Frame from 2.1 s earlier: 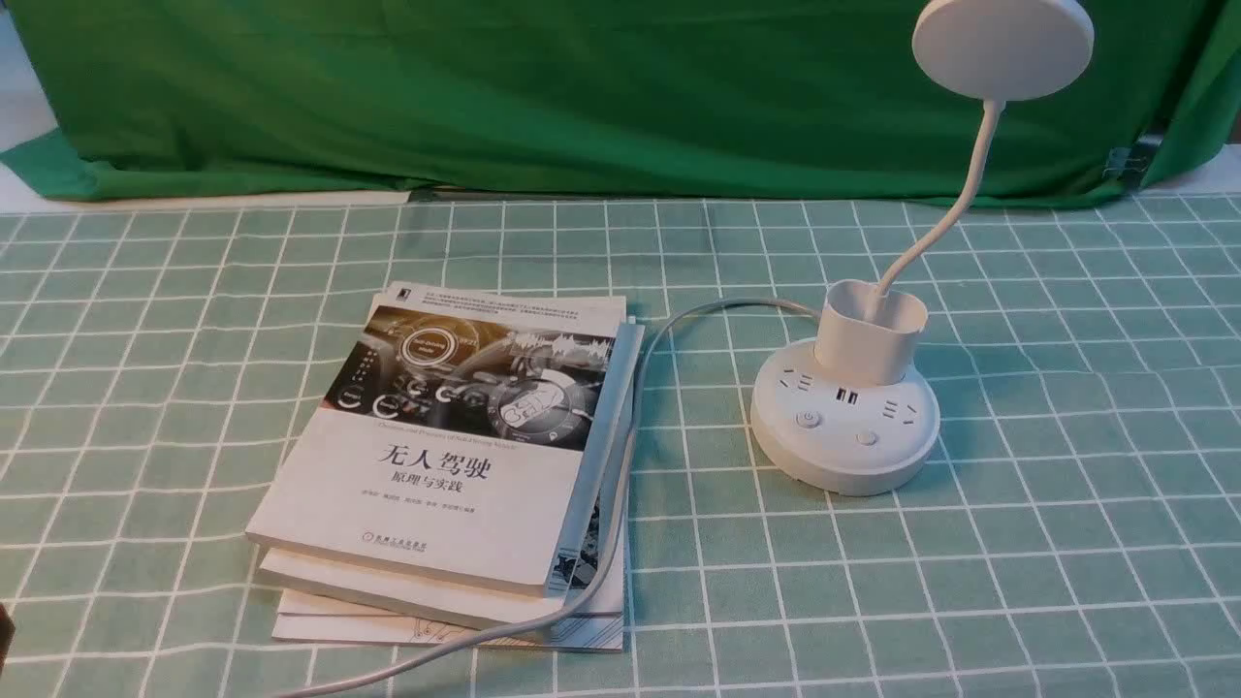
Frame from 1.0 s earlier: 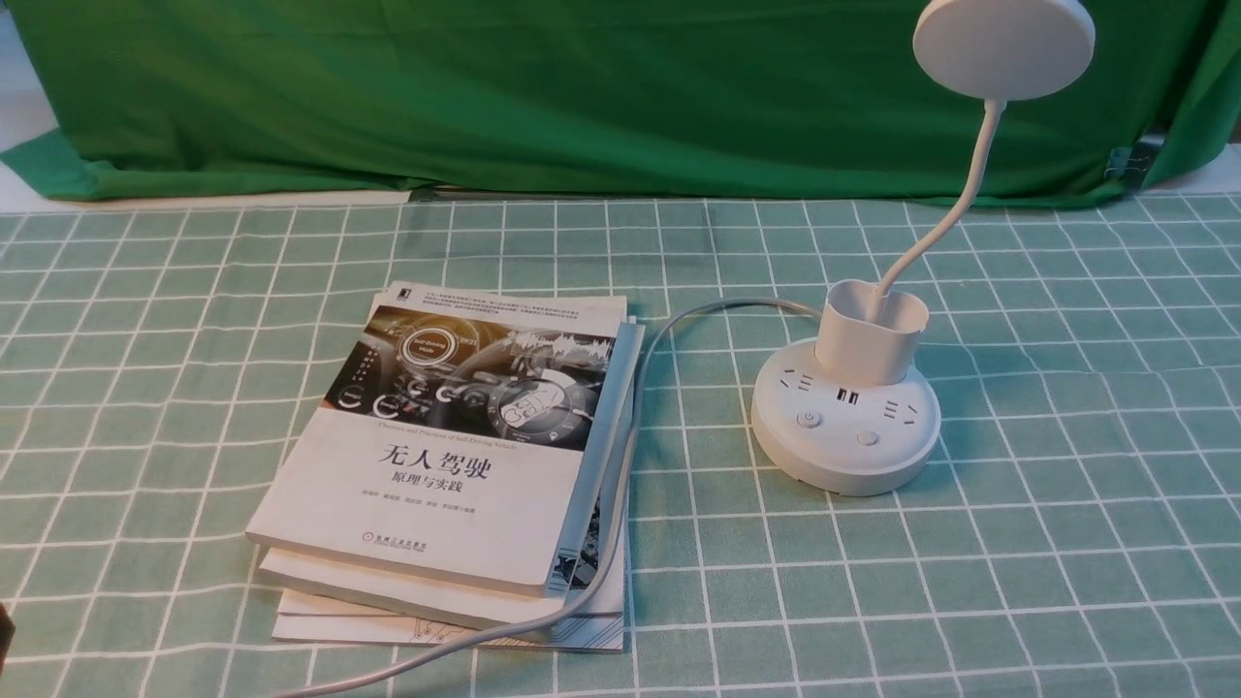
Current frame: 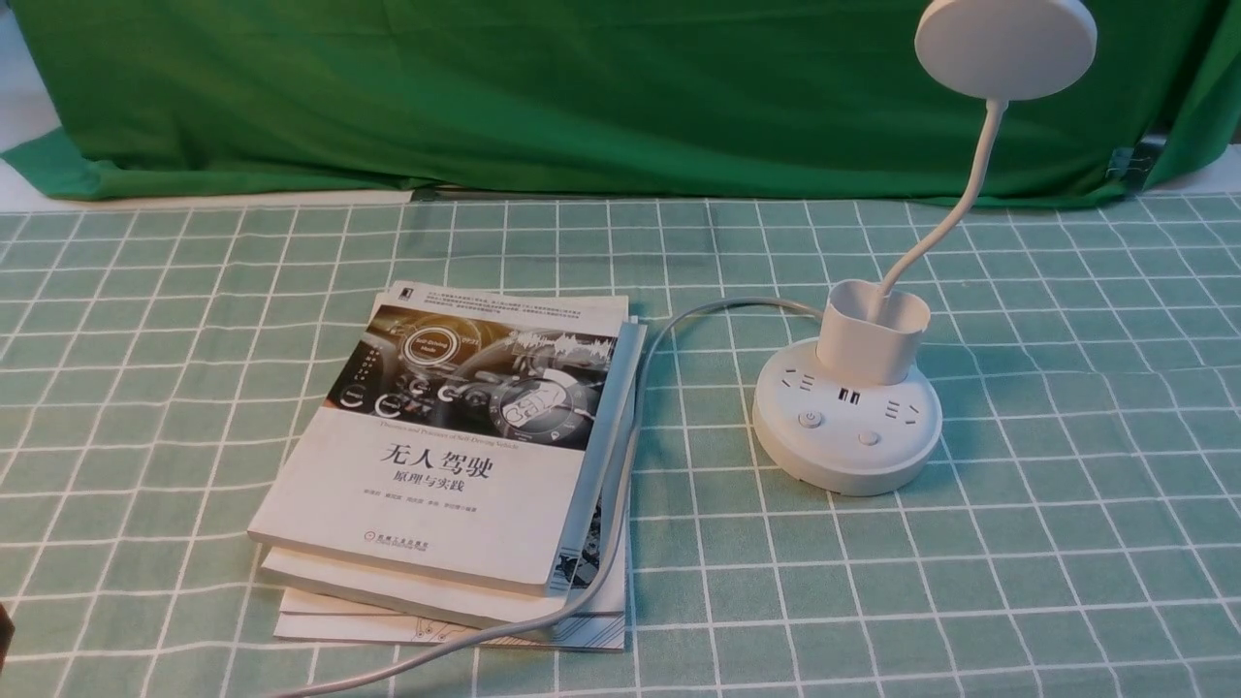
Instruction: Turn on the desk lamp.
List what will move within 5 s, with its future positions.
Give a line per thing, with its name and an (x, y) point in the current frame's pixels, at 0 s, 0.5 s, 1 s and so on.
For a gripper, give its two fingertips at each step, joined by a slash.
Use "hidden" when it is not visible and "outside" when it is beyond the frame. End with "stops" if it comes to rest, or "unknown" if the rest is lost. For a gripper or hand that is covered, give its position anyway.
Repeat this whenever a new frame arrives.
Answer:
robot's right gripper: outside outside (1055, 426)/(1058, 424) (936, 440)/(939, 438) (893, 421)/(897, 420) (882, 429)/(885, 427) (878, 431)/(881, 429) (879, 418)/(882, 416) (876, 424)/(879, 422) stops

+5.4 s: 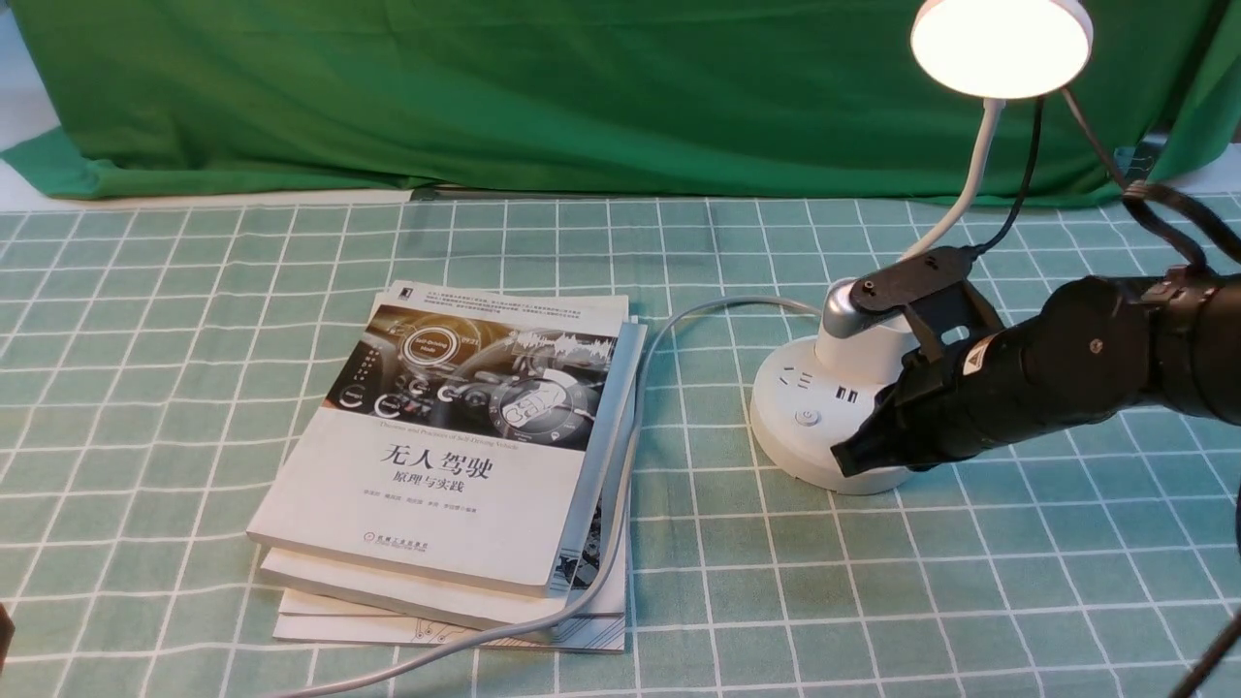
robot's right gripper: (872, 433)/(875, 432) (1045, 373)/(1051, 371) outside outside outside outside outside stops

